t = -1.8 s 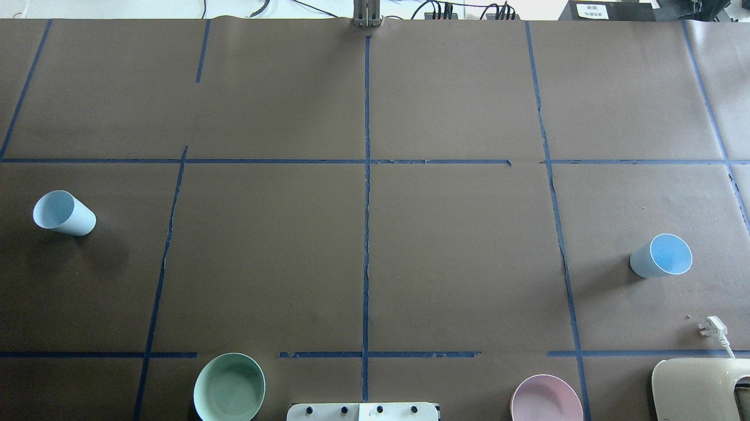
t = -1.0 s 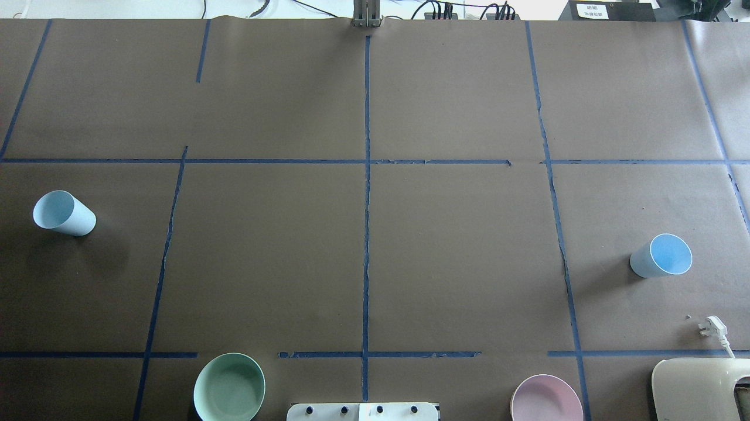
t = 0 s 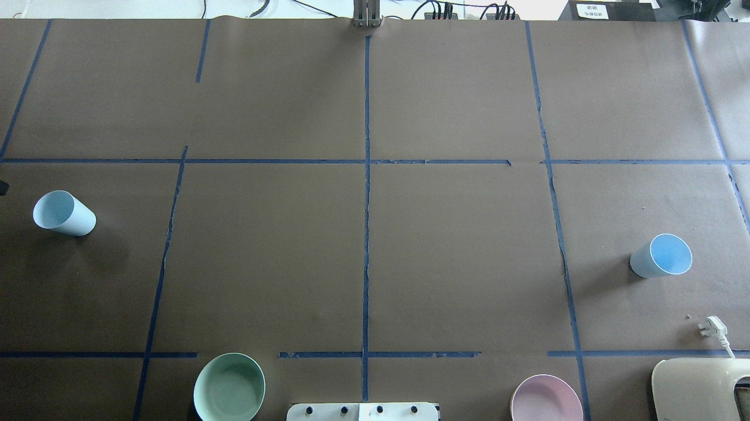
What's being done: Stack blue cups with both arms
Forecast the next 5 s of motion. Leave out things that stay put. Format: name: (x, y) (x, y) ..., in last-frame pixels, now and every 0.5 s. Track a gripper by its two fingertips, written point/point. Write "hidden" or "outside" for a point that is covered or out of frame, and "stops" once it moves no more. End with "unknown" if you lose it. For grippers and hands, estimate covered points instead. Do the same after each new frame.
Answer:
pale blue cup: (64, 214) (64, 214) (87, 204) (112, 192) (220, 208) (345, 232) (370, 232) stops
robot's left gripper: outside/(2, 190) outside/(43, 203) (17, 216)/(51, 217) (67, 203)/(68, 203) (219, 207)/(220, 206) (331, 237)/(332, 237) (351, 235)/(353, 235) (349, 235)/(353, 235) (333, 227)/(361, 222) (301, 208)/(347, 197) (293, 204)/(339, 192)
robot's right gripper: outside outside outside outside outside outside outside outside (749, 193)/outside (706, 209)/(741, 204) (675, 237)/(710, 233)

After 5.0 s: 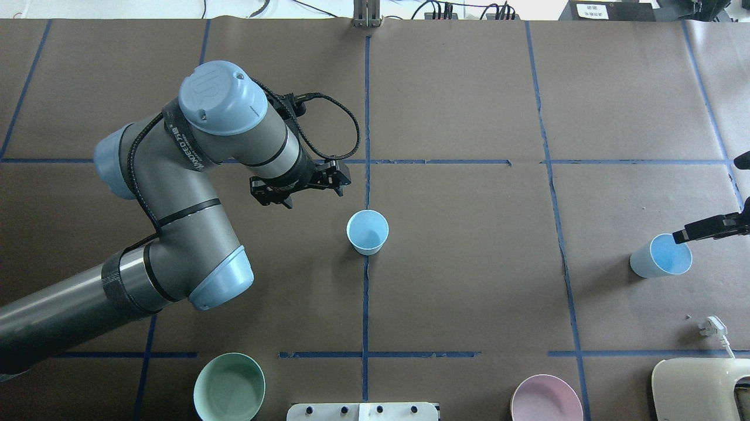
blue cup: (661, 256) (661, 256) (605, 239) (541, 219) (476, 214) (411, 217) (371, 221) (369, 227) stops
robot's left gripper: (293, 204)/(339, 193) (289, 205)/(336, 193) (285, 205)/(332, 194) (277, 194)/(325, 181) (229, 163)/(277, 146) (221, 161)/(268, 142) (221, 162)/(269, 143) (222, 162)/(269, 143) (211, 167)/(259, 151) (112, 173)/(158, 176) outside/(22, 140)
robot's right gripper: (673, 238)/(708, 234) (657, 253)/(690, 248) (662, 257)/(673, 255) (596, 225)/(597, 225) (434, 216)/(435, 216) (393, 223)/(394, 224) (386, 228)/(388, 229) (382, 230)/(389, 232) (379, 208)/(422, 221) (532, 172)/(578, 181) (696, 157)/(739, 151)

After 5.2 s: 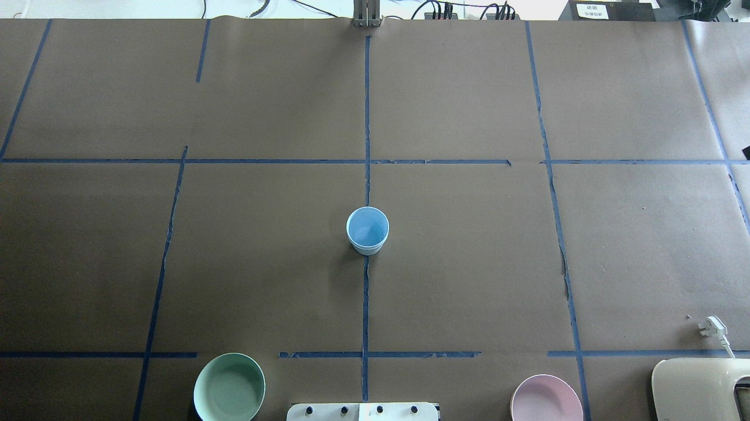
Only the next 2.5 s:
robot's right gripper: (741, 156)/outside outside stops

